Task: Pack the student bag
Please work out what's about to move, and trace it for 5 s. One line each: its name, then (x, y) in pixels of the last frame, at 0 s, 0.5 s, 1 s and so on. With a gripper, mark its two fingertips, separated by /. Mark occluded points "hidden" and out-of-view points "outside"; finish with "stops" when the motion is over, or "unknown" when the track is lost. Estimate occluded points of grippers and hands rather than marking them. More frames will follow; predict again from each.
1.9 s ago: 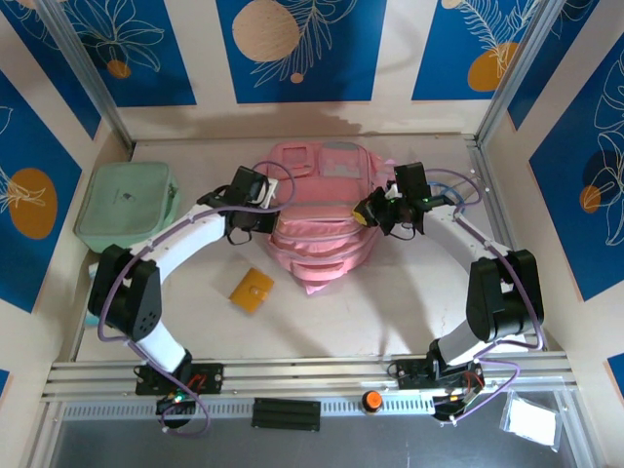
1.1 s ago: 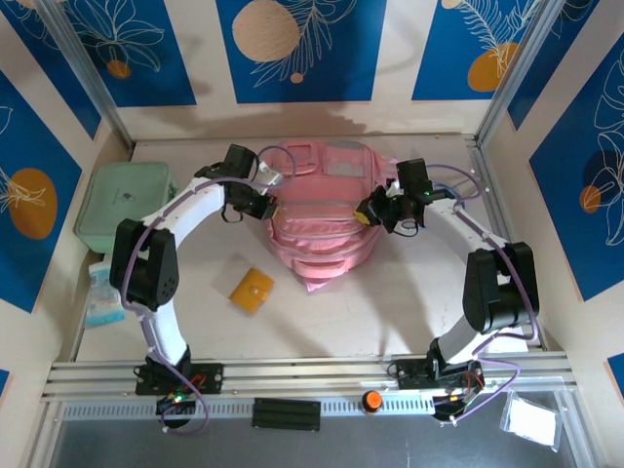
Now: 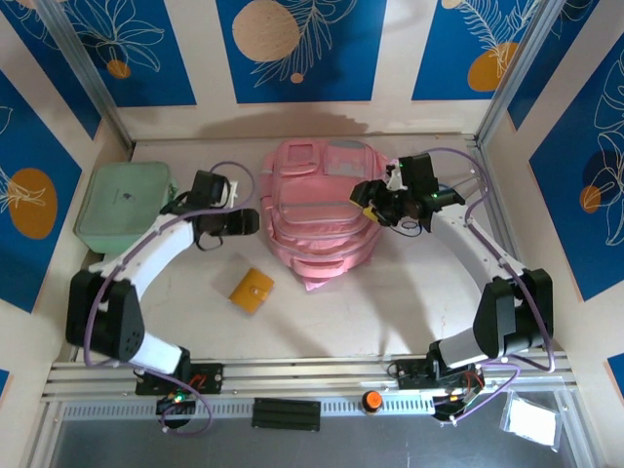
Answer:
yellow wallet: (252, 291) (252, 291) (253, 290) (260, 284) (261, 268) (273, 221) (288, 212) (291, 210) (298, 204) (356, 194) (376, 194)
robot's left gripper: (231, 225)/(254, 223) (222, 285)/(242, 282) (236, 288)/(246, 286) (250, 286)/(252, 285) (246, 267)/(246, 267) (265, 219)/(265, 218) (276, 212)/(276, 211) (278, 212)/(278, 212) (269, 213)/(280, 205) (299, 205)/(321, 214) (311, 210)/(323, 226)
robot's right gripper: (352, 200)/(365, 211) (328, 205)/(345, 212) (327, 205)/(343, 212) (327, 205)/(343, 212) (324, 206)/(340, 213) (299, 212)/(313, 217) (291, 213)/(303, 219) (293, 207)/(302, 211) (299, 204)/(300, 204) (370, 192)/(371, 192) (382, 195)/(383, 196)

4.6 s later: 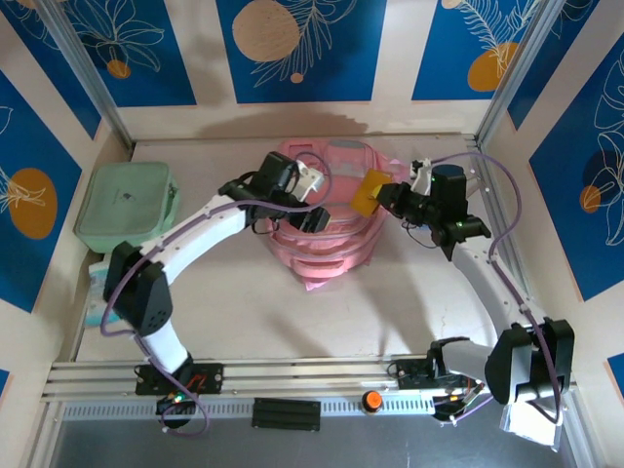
yellow wallet: (371, 192) (377, 194) (380, 195) (384, 201) (386, 214) (356, 211) (349, 201) (348, 200) hidden hidden hidden
robot's left gripper: (305, 208)/(325, 220) (313, 211)/(323, 226) (315, 212)/(320, 218) (320, 208)/(320, 209) (331, 191)/(331, 191) (338, 186)/(339, 187) (340, 184)/(341, 184) (341, 184)/(341, 184) (341, 183)/(342, 183) (341, 184)/(350, 188) (289, 208)/(304, 207)
robot's right gripper: (376, 193)/(378, 194) (382, 195)/(383, 196) (387, 195)/(388, 196) (390, 201)/(391, 202) (392, 214)/(393, 215) (363, 209)/(364, 211) (350, 192)/(354, 204) (361, 199)/(363, 207) (350, 199)/(351, 203) (370, 208)/(376, 222) (387, 218)/(397, 234)

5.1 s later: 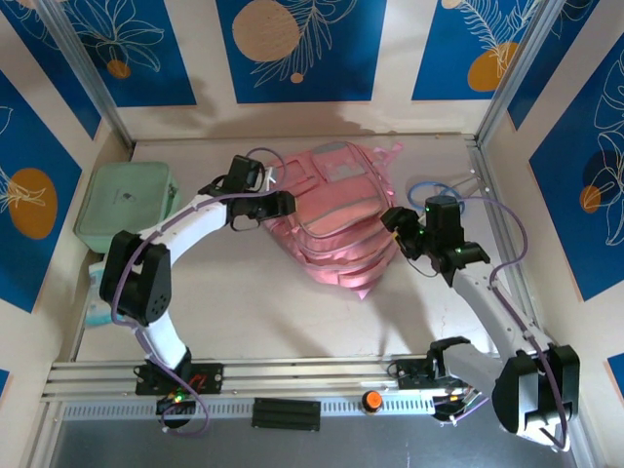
pink backpack: (332, 212) (332, 212) (330, 210) (316, 204) (316, 201) (320, 199) stops
robot's left gripper: (282, 211)/(295, 208) (294, 210)/(301, 208) (296, 210)/(296, 209) (282, 212)/(283, 212) (292, 208)/(292, 207) (300, 210)/(300, 210) stops
robot's right gripper: (384, 219)/(395, 234) (374, 223)/(386, 238) (364, 228)/(373, 237) (353, 202)/(363, 209) (341, 220)/(354, 224) (310, 235)/(322, 237) (306, 224)/(316, 227) (313, 220)/(321, 224) (321, 225)/(321, 225) (343, 233)/(347, 233) (345, 234)/(346, 234)

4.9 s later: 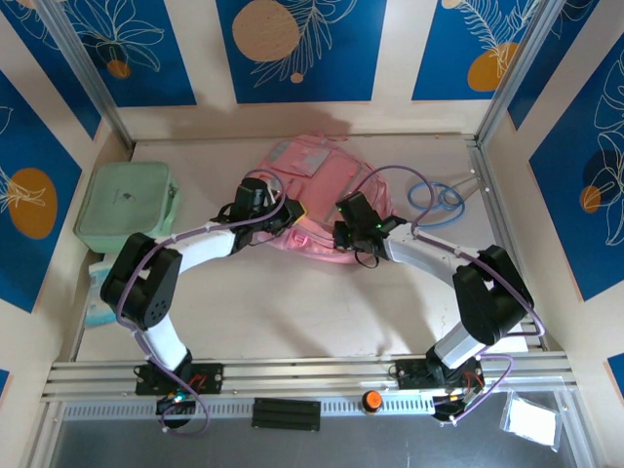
pink backpack: (323, 198) (320, 198) (308, 199) (296, 203) stops
robot's left gripper: (304, 211)/(304, 210) (302, 208)/(303, 208) (261, 209)/(271, 200) (257, 218)/(265, 209) (266, 217)/(266, 216) (267, 216)/(267, 216) (267, 217)/(267, 216) (268, 215)/(268, 214) (236, 205)/(246, 195) (252, 215)/(259, 204) (265, 214)/(267, 211)
robot's right gripper: (343, 235)/(347, 235) (356, 226)/(356, 226) (322, 229)/(322, 229) (282, 233)/(282, 233) (288, 234)/(288, 234) (322, 223)/(325, 222) (323, 222)/(324, 221) (340, 218)/(340, 218) (306, 238)/(306, 238) (284, 237)/(284, 237) (286, 238)/(286, 238)

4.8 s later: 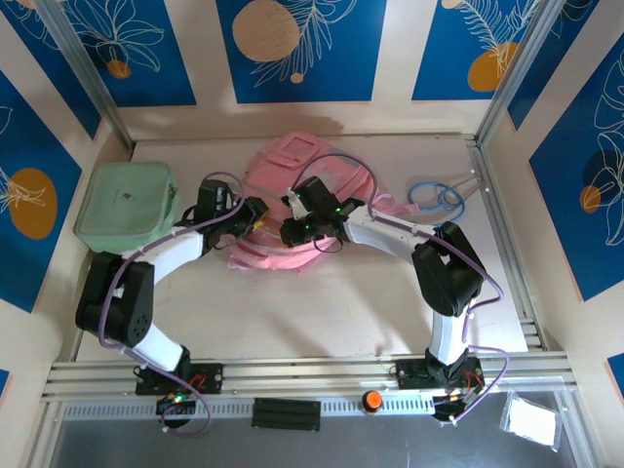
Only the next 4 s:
robot's left gripper: (263, 217)/(268, 209) (267, 212)/(267, 212) (271, 209)/(271, 208) (226, 213)/(252, 200) (156, 242)/(192, 231) (166, 240)/(202, 236) (184, 229)/(218, 231) (187, 222)/(219, 224) (189, 221)/(222, 224)
robot's right gripper: (284, 237)/(284, 237) (305, 236)/(306, 235) (325, 217)/(326, 217) (358, 206)/(390, 209) (413, 212)/(448, 222) (405, 224)/(439, 228) (397, 220)/(429, 220) stops

